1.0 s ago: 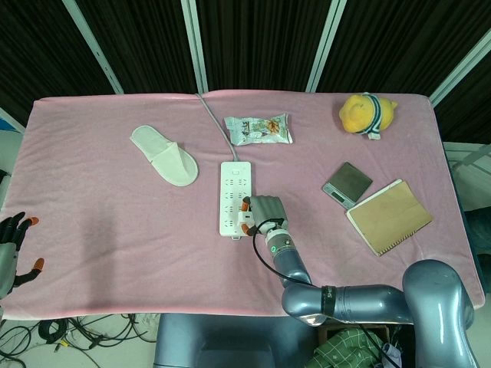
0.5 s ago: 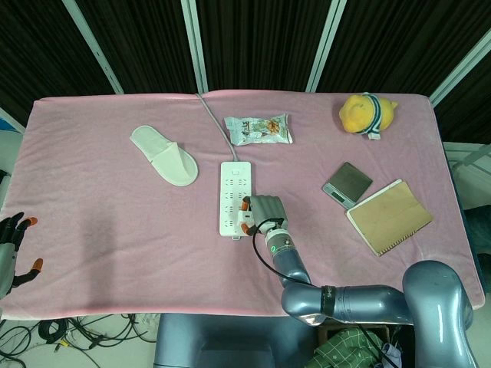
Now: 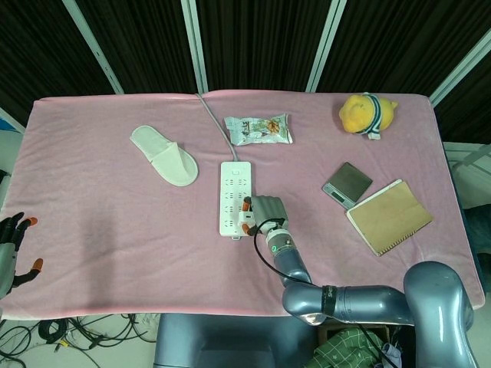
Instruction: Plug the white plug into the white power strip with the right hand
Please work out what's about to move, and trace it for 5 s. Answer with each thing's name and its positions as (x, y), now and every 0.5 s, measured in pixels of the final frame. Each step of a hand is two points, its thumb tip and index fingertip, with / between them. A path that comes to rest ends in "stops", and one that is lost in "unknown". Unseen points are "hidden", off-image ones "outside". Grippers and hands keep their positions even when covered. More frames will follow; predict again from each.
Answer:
right robot hand: (244, 224)/(245, 211) (243, 225)/(244, 212) (240, 226)/(240, 212) (239, 227)/(238, 212) (239, 228)/(238, 214) (238, 229)/(236, 215) (237, 230)/(234, 215) (236, 231)/(233, 217) (239, 232)/(235, 218) (241, 237)/(233, 206) (250, 234)/(242, 200)

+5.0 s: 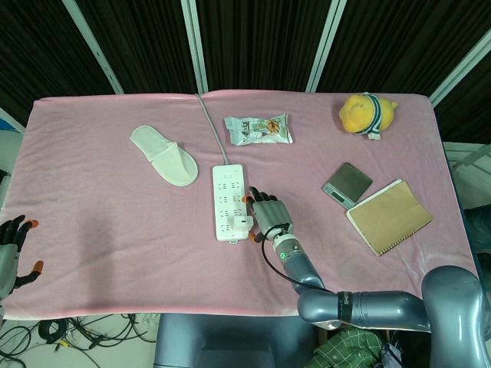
right robot hand: (250, 234)/(243, 199) (255, 221)/(251, 192) (252, 202)/(252, 205) (241, 206)/(241, 212) (238, 210)/(239, 215) (234, 213)/(235, 218) (229, 214)/(230, 218) (228, 215)/(228, 218) (230, 212)/(230, 216) (245, 203)/(243, 201) (303, 208)/(299, 181)

